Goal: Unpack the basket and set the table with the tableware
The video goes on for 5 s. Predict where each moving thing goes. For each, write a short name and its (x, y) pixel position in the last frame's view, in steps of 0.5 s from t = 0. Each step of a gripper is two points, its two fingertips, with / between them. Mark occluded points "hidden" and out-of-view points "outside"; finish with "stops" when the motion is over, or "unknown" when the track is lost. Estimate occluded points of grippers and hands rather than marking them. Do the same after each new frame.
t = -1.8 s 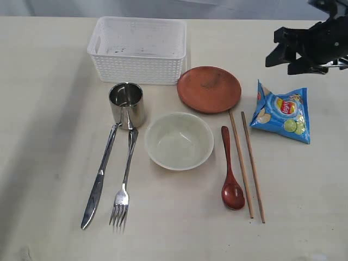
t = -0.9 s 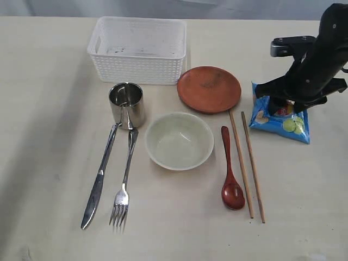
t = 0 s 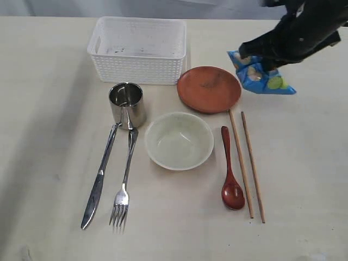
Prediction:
blue chip bag: (261, 73) (230, 79) (211, 83) stops
robot's right gripper: (265, 68)/(267, 67) (217, 76)/(220, 75) (208, 58)/(230, 51) (222, 51)/(222, 51) (222, 51)/(222, 51) (222, 52)/(222, 52) (222, 51)/(222, 51) (218, 52)/(218, 52) (208, 69)/(208, 69) (206, 82)/(206, 82) (215, 35)/(215, 35)

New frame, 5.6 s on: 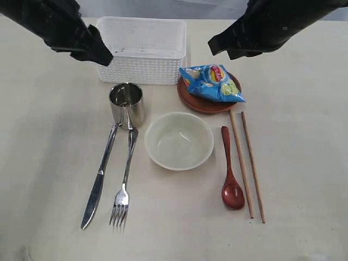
steel cup: (127, 105) (127, 105) (130, 97) stops
robot's left gripper: (93, 50)/(109, 61) (114, 77)/(131, 89) (115, 79)/(132, 91) (114, 72)/(133, 85) (108, 58)/(128, 73) (102, 50)/(102, 50) (95, 85)/(95, 85) stops
robot's right gripper: (231, 56)/(231, 56) (231, 54)/(231, 54) (230, 53)/(230, 53) (230, 50)/(230, 50) (230, 51)/(230, 51) (233, 61)/(233, 61) (232, 61)/(232, 61) (240, 76)/(240, 76) (246, 98)/(267, 88) (245, 108)/(278, 99) (256, 130)/(279, 126)

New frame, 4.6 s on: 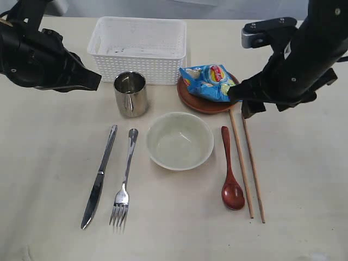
wooden chopstick: (253, 167) (253, 167) (254, 166) (255, 166) (258, 166) (264, 158) (259, 129) (227, 112) (181, 134) (171, 152) (173, 151)
robot's right gripper: (245, 115)/(279, 107) (254, 135)/(277, 131) (249, 150)/(271, 146) (246, 146)/(268, 143) (251, 149)/(265, 147) (257, 150)/(260, 149) (263, 99)/(267, 99) (217, 83)/(220, 83) (175, 108)/(179, 108) (168, 136)/(172, 136) (171, 135)/(174, 135)

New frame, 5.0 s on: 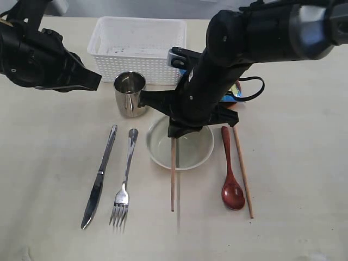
wooden chopstick: (241, 163) (241, 163) (241, 163) (241, 163) (242, 163) (245, 163) (248, 163) (244, 153) (218, 116) (196, 140) (193, 141)
robot's right gripper: (171, 135)/(174, 135) (171, 135)/(174, 136) (161, 132)/(193, 134) (250, 144)/(276, 144) (234, 153)/(261, 152) (237, 161)/(260, 161) (242, 164)/(256, 164) (252, 166)/(255, 166) (210, 115)/(214, 116) (190, 140)/(194, 140) (186, 138)/(194, 139)

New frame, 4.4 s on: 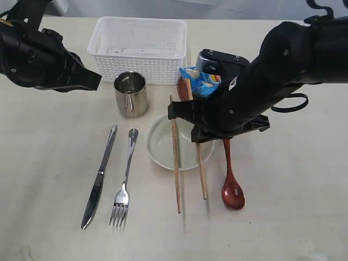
wooden chopstick: (197, 139) (194, 141) (190, 142) (187, 144) (187, 144) (187, 144) (187, 144) (184, 144) (181, 144) (178, 144) (178, 144)
robot's right gripper: (195, 139)/(198, 139) (188, 138)/(191, 139) (172, 122)/(197, 125) (158, 140)/(191, 134) (161, 138)/(189, 136) (166, 136)/(193, 136) (168, 131)/(188, 134) (172, 123)/(179, 125) (171, 126)/(182, 129) (164, 119)/(189, 125) (192, 60)/(207, 61)

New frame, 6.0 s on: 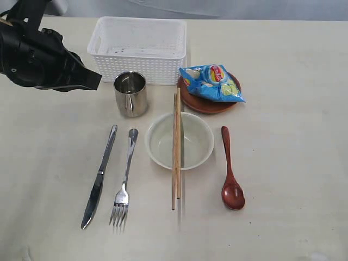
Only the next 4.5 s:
robot's left gripper: (95, 84)/(95, 84) (95, 84)/(95, 84) (95, 84)/(95, 84) (95, 84)/(95, 84) (85, 68)/(85, 68) outside outside outside outside outside

